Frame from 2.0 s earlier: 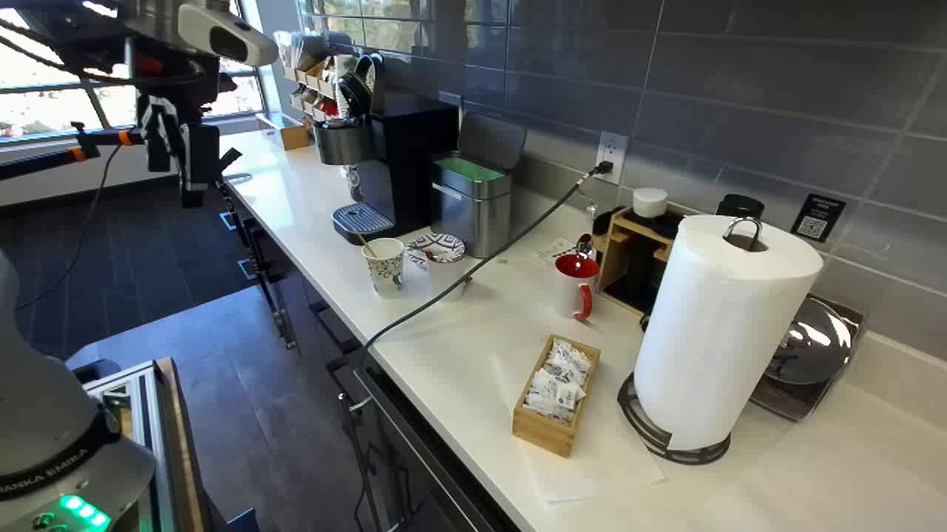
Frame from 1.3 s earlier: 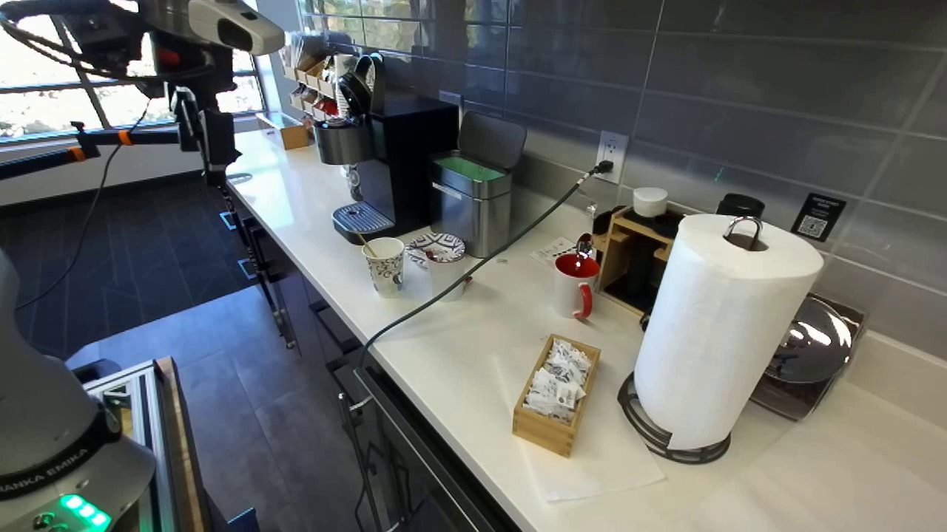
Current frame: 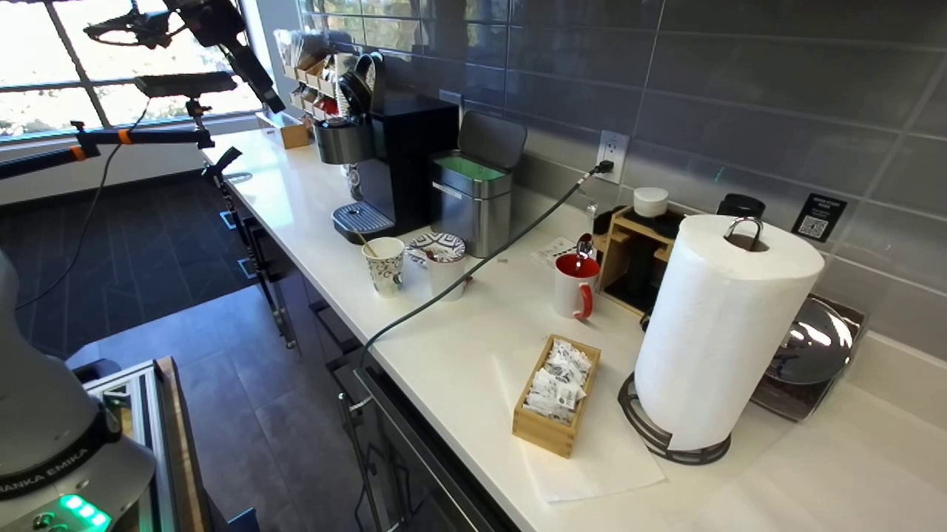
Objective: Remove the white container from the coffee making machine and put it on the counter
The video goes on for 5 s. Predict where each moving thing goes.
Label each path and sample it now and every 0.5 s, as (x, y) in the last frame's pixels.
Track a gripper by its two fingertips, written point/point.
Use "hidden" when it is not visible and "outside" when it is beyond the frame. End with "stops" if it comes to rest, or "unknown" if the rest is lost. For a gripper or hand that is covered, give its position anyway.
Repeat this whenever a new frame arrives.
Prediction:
gripper: (282, 112)/(269, 103) (297, 107)/(284, 96) (326, 99)/(310, 94) (319, 94)/(305, 87) (318, 90)/(304, 82) (318, 90)/(304, 81) (318, 90)/(304, 81) (319, 94)/(305, 87) (331, 100)/(318, 95) (334, 106)/(322, 102) (334, 113)/(320, 110)

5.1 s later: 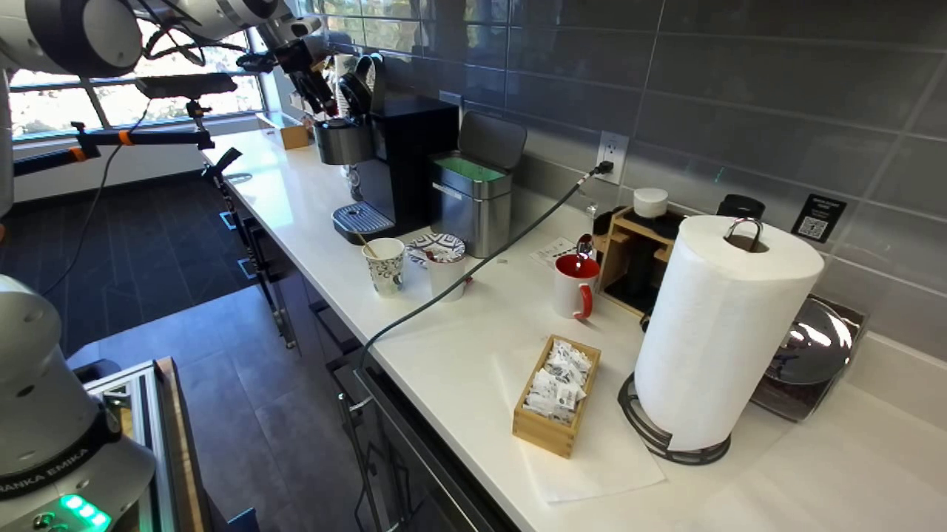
white coffee pod: (339, 129) (339, 129) (339, 129) (339, 129) (339, 129) (333, 112) (322, 93) (317, 80) (330, 91) (334, 109) (340, 114)
gripper: (335, 114)/(321, 111) (341, 114)/(327, 112) (346, 116)/(333, 113) (349, 121)/(337, 119) (345, 122)/(338, 120) (343, 110)/(335, 108) (328, 84)/(321, 82) (321, 72)/(315, 69) (340, 84)/(335, 77) (340, 109)/(336, 99) (340, 111)/(336, 100)

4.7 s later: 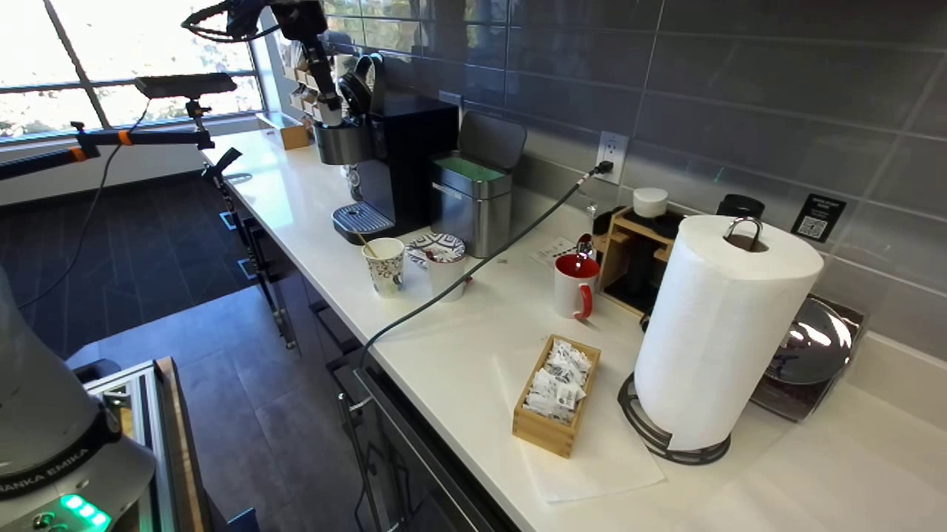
white coffee pod: (331, 111) (344, 115) (404, 155) (412, 194) (429, 237) (446, 280) (462, 303) (477, 309) (492, 315) (504, 330) (507, 331)
gripper: (338, 109)/(334, 99) (351, 114)/(347, 103) (411, 153)/(409, 143) (419, 197)/(421, 185) (422, 211)/(424, 198) (443, 295)/(447, 276) (473, 303)/(477, 283) (479, 301)/(482, 282) (497, 312)/(496, 294) (512, 333)/(510, 317) (514, 338)/(511, 315)

